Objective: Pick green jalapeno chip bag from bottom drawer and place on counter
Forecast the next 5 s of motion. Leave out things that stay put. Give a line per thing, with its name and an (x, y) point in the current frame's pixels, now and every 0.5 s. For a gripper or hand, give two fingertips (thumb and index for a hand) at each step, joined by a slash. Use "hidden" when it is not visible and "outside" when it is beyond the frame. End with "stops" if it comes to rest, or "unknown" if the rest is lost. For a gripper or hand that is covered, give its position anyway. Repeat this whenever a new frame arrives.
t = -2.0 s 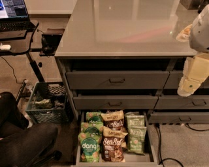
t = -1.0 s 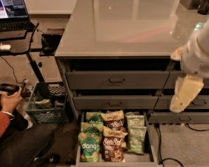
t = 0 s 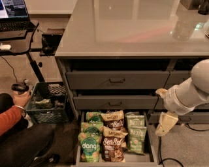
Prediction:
robot gripper: (156, 92)/(158, 134) (153, 95)/(155, 135) (152, 98)/(153, 137) (151, 104)/(149, 140) (148, 109)/(146, 141) (143, 107)/(142, 137) (144, 107)/(142, 136) (144, 108)/(143, 136) (143, 108)/(144, 135) (144, 108)/(145, 135) (145, 113)/(146, 139)
human hand: (16, 91)/(29, 87) outside (1, 85)/(12, 79) (3, 87)/(18, 79) (5, 83)/(18, 76) outside (1, 95)/(15, 86) (6, 94)/(20, 86) outside outside outside

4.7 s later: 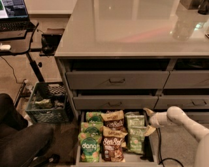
green jalapeno chip bag: (136, 140) (136, 140) (136, 140) (136, 140) (136, 140) (136, 140) (136, 140) (136, 140) (136, 143) stops
robot gripper: (144, 109)/(145, 135) (146, 114)/(147, 140) (146, 119)/(147, 144) (145, 122)/(147, 147) (143, 123)/(145, 148) (141, 125)/(143, 150) (139, 126)/(141, 150) (137, 127)/(140, 150) (136, 129)/(137, 148) (135, 131)/(135, 144) (134, 133)/(135, 141)

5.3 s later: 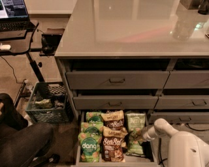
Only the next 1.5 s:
green jalapeno chip bag: (136, 143) (136, 141) (136, 137) (132, 137)
robot gripper: (133, 134)/(134, 140) (135, 135)/(136, 140) (135, 131)/(136, 135) (131, 131)/(131, 135)

